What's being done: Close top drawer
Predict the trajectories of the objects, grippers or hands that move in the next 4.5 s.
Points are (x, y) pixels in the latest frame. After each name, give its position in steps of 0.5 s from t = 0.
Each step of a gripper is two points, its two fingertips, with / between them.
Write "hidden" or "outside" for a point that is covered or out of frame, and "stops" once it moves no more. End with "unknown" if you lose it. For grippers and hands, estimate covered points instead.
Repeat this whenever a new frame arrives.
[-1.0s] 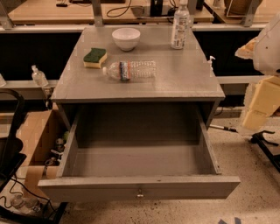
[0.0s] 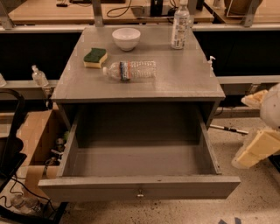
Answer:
gray wooden top drawer: (139, 151) (139, 151) (139, 151) (139, 151) (139, 151) (140, 149) (139, 145) (138, 141) (138, 135) (139, 128)
white gripper with yellow fingers: (242, 100)/(234, 164) (232, 148)/(229, 184) (222, 196)/(224, 204) (215, 209)/(215, 215) (206, 212)/(206, 217) (195, 195)/(196, 200) (190, 183)/(191, 187) (186, 172)/(187, 176) (183, 160)/(184, 164) (179, 154)/(180, 157)

